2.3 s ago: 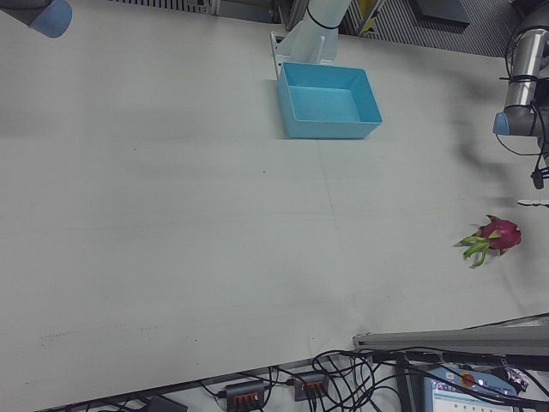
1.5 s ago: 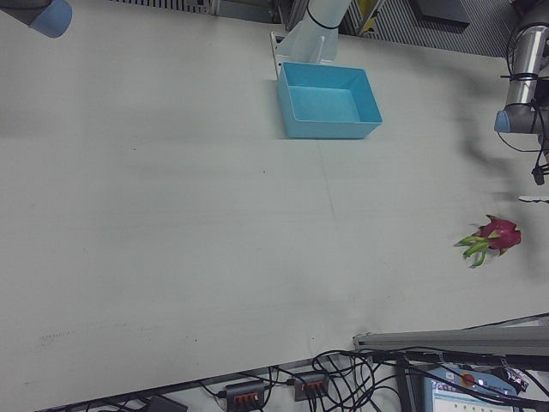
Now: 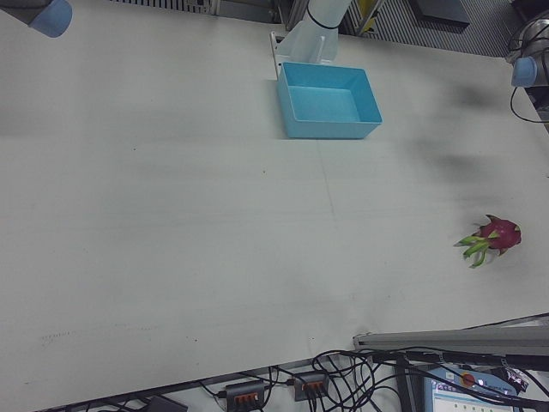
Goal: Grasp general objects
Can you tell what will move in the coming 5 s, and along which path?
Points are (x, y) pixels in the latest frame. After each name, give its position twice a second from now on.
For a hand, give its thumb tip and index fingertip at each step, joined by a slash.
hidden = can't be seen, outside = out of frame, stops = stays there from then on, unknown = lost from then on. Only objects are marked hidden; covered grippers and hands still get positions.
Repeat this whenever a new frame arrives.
five-fingered robot hand: outside outside outside (476, 196)/(513, 253) (473, 205)/(508, 262) (471, 211)/(503, 264) (469, 213)/(501, 255) (468, 215)/(498, 246) (470, 214)/(505, 253) (471, 212)/(512, 260) (473, 210)/(518, 267)

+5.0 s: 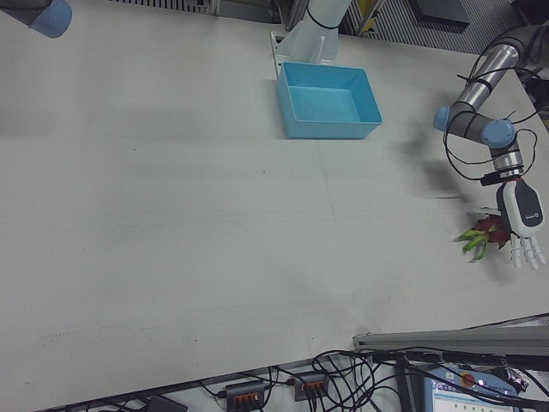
pink dragon fruit: (490, 233) (490, 233) (489, 233) (489, 233) (489, 233) (489, 233) (496, 226) (507, 216) (518, 206) (516, 195) (484, 172)
five-fingered robot hand: (473, 210)/(518, 267) (476, 212)/(521, 267) (475, 212)/(519, 267) (474, 211)/(517, 266) (473, 211)/(508, 257) (473, 210)/(499, 247) (477, 203)/(504, 236) (483, 193)/(515, 225) (488, 183)/(527, 214) (488, 171)/(522, 203) (466, 150)/(487, 179)

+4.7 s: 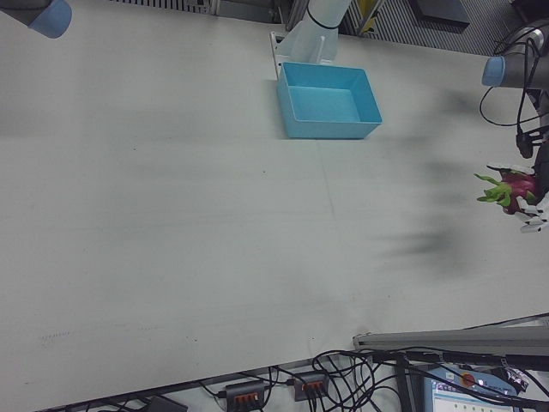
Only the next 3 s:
pink dragon fruit: (513, 191) (461, 157) (409, 124) (377, 97) (360, 75) (347, 59) (343, 52)
five-fingered robot hand: (487, 166)/(517, 198) (449, 137)/(463, 164) (411, 109)/(409, 129) (386, 86)/(374, 102) (371, 66)/(354, 79) (359, 53)/(340, 63) (355, 48)/(335, 57)

